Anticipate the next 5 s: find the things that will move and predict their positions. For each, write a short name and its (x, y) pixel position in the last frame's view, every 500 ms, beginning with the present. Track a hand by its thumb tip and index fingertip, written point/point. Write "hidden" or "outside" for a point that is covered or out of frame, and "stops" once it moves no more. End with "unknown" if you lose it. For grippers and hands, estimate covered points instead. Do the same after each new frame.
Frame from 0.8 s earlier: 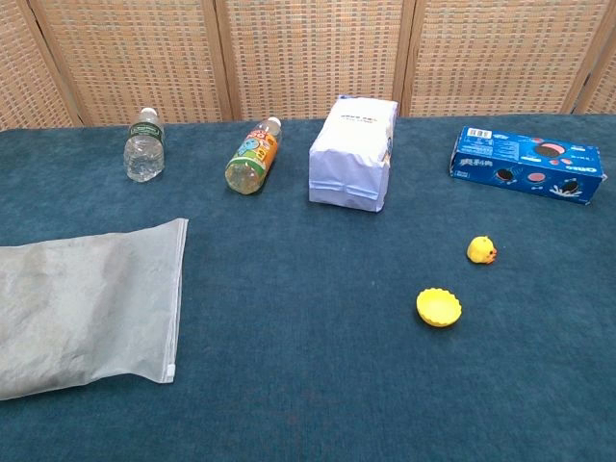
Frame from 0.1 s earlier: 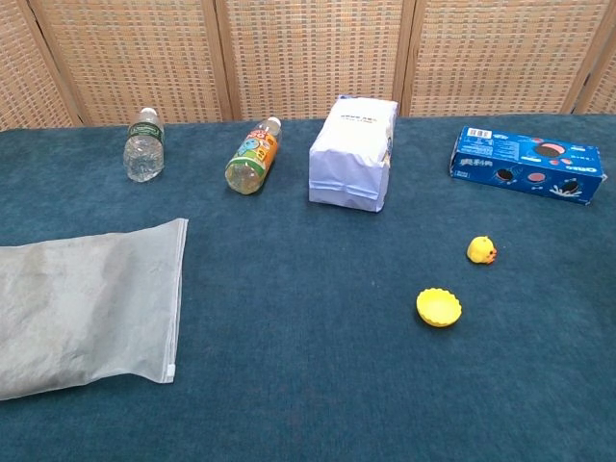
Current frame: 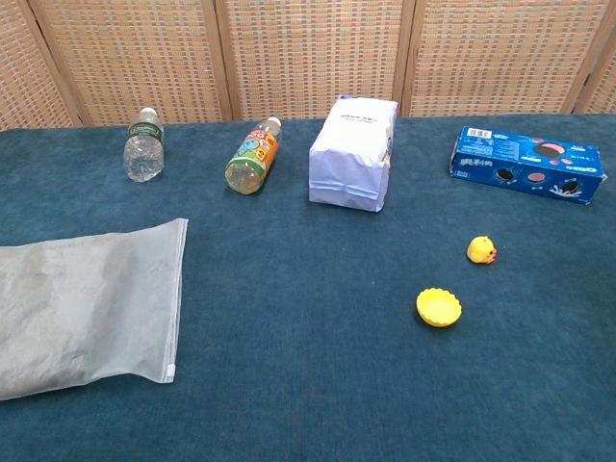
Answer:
yellow toy chick: (481, 250) (481, 250) (481, 250) (481, 250) (480, 250) (474, 239) (455, 248) (443, 275) (442, 298) (440, 306) (440, 306)
robot hand: outside (509, 234)/(481, 192) (503, 254)/(480, 218) (498, 263)/(479, 231) (489, 262)/(477, 235) (482, 250)/(472, 225) (465, 261)/(451, 232) (455, 288)/(438, 258) (457, 307)/(430, 270) (483, 296)/(421, 215) (551, 258)/(480, 152)

